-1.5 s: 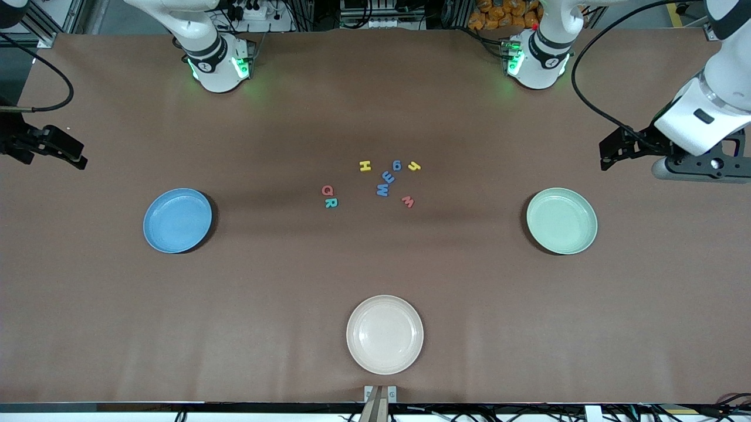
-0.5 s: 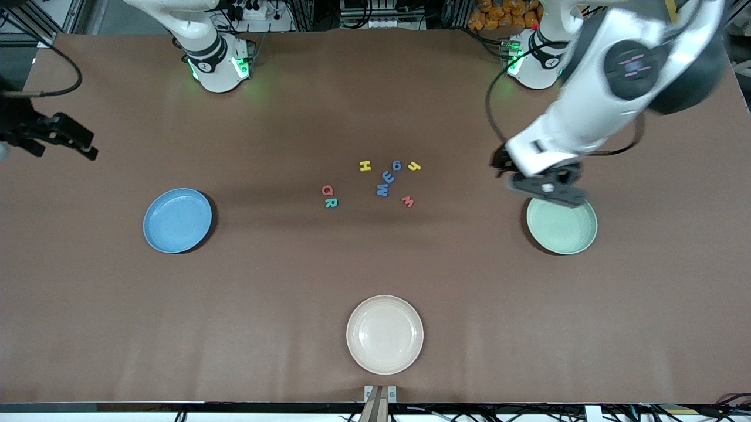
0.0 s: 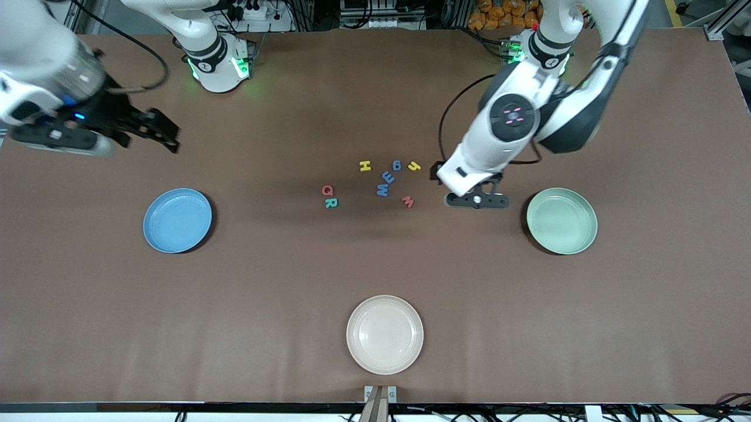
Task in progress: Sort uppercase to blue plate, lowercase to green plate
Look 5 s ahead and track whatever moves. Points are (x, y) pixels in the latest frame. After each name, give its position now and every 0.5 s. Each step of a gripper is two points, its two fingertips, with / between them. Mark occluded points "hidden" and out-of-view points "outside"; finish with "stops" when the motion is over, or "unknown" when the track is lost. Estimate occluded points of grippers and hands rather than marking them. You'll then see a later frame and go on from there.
red letter w: (407, 202) hidden hidden hidden hidden hidden hidden hidden hidden hidden (550, 223)
robot's left gripper: (439, 183)/(475, 183) (402, 194)/(430, 179) (399, 209)/(421, 190) (398, 209)/(418, 192) (399, 209)/(413, 197) (414, 216)/(420, 211) (484, 223)/(493, 219) (556, 224)/(566, 224) (554, 218)/(566, 220) (518, 210)/(550, 219) (439, 184)/(471, 179)
robot's right gripper: (134, 146)/(178, 150) (222, 195)/(260, 199) (276, 213)/(309, 215) (307, 218)/(336, 219) (313, 219)/(337, 219) (321, 209)/(345, 208) (322, 207)/(342, 206) (321, 207)/(338, 205) (326, 204)/(338, 203) (318, 206)/(330, 205) (282, 223)/(295, 222)

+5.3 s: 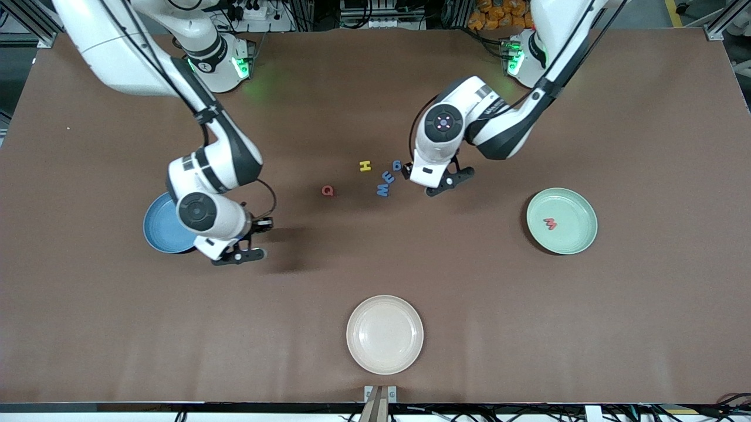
yellow lowercase letter h: hidden hidden (414, 166) (414, 166) (414, 166) (415, 167) (421, 173) hidden hidden hidden (554, 212)
robot's left gripper: (414, 175)/(442, 160) (405, 178)/(426, 158) (404, 173)/(422, 153) (406, 172)/(424, 153) (408, 170)/(422, 155) (408, 170)/(419, 158) (418, 178)/(423, 173) (482, 209)/(489, 205) (542, 213)/(551, 211) (547, 211)/(565, 209) (496, 200)/(528, 197)
robot's right gripper: (251, 231)/(263, 229) (209, 231)/(222, 227) (194, 222)/(206, 218) (193, 222)/(215, 214) (226, 216)/(250, 211) (275, 200)/(299, 198) (317, 187)/(340, 184) (318, 189)/(339, 186) (322, 189)/(338, 187) stops

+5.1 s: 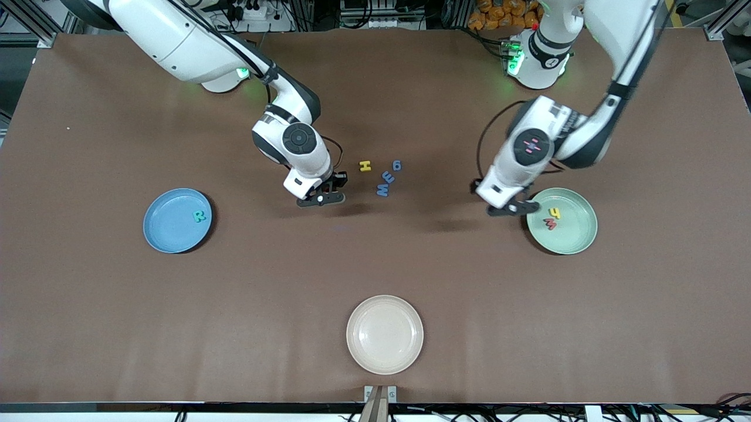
robot's left gripper: (479, 193)/(511, 190) (421, 163)/(452, 161) (393, 153)/(422, 157) (386, 151)/(415, 155) (389, 158)/(415, 162) (387, 163)/(412, 166) (389, 163)/(409, 166) (394, 166)/(405, 168) (404, 184)/(412, 185) (480, 210)/(489, 210) (533, 214)/(543, 215)
robot's right gripper: (322, 191)/(333, 190) (301, 202)/(312, 201) (231, 230)/(243, 227) (173, 225)/(185, 221) (164, 228)/(180, 222) (173, 231)/(199, 222) (218, 225)/(244, 219) (251, 215)/(276, 211) (286, 200)/(310, 198) (324, 181)/(349, 178) (350, 172)/(373, 166)

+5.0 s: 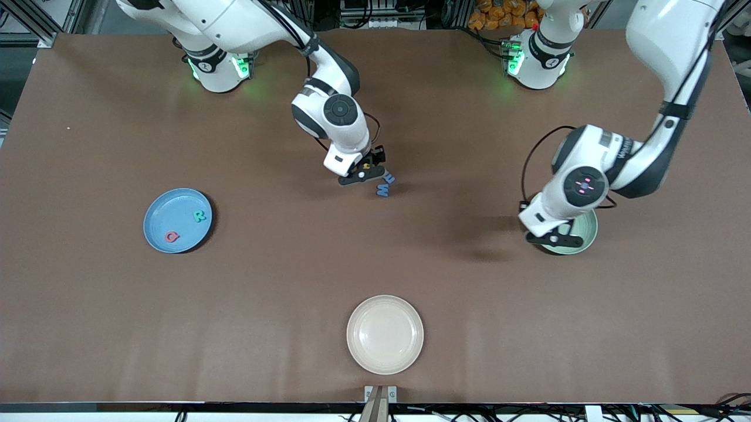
robot's left gripper: (537, 214)/(547, 215) (547, 213)/(566, 215) (508, 210)/(541, 213) (457, 194)/(491, 196) (448, 193)/(482, 191) (438, 193)/(471, 186) (421, 193)/(451, 183) (406, 191)/(434, 179) (383, 180)/(410, 167) (379, 177)/(402, 163) (376, 176)/(400, 163)
robot's right gripper: (352, 172)/(375, 166) (354, 173)/(375, 166) (353, 173)/(372, 168) (357, 171)/(371, 167) (360, 170)/(371, 167) (357, 172)/(368, 169) (352, 178)/(362, 175) (298, 209)/(309, 205) (224, 222)/(235, 216) (173, 210)/(183, 204) (161, 217)/(187, 202)

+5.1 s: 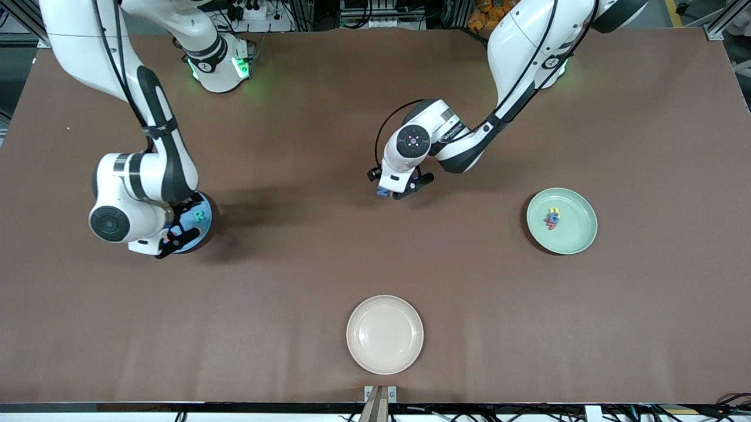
robot's left gripper: (377, 176)/(400, 163) (376, 177)/(400, 164) (377, 179)/(401, 166) (378, 179)/(401, 167) (378, 179)/(401, 167) (378, 181)/(400, 169) (380, 181)/(400, 170) (381, 181)/(396, 173) (383, 181)/(394, 175) (384, 180)/(392, 176) (402, 175)/(409, 171)
robot's right gripper: (170, 218)/(196, 202) (224, 216)/(251, 202) (249, 213)/(276, 201) (281, 198)/(309, 190) (300, 193)/(329, 186) (307, 190)/(337, 182) (308, 190)/(337, 183) (308, 190)/(337, 183) (308, 190)/(337, 183) (308, 190)/(337, 183) (314, 189)/(344, 182)

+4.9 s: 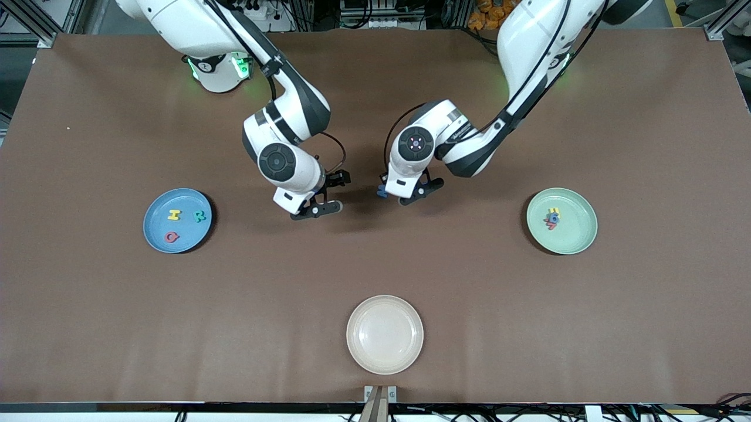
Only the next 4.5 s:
robot's left gripper: (397, 177)/(405, 173) (462, 190)/(471, 188) (526, 209)/(535, 207) (537, 209)/(546, 206) (540, 212)/(565, 207) (558, 210)/(596, 202) (580, 169)/(625, 159) (608, 173)/(655, 167) (615, 181)/(663, 177) (613, 181)/(662, 177)
robot's right gripper: (313, 189)/(342, 182) (332, 182)/(362, 178) (346, 183)/(375, 186) (359, 179)/(385, 188) (368, 181)/(394, 189) (369, 188)/(391, 193) (375, 191)/(387, 195) (375, 193)/(385, 196) (335, 209)/(346, 210) (250, 233)/(262, 230)

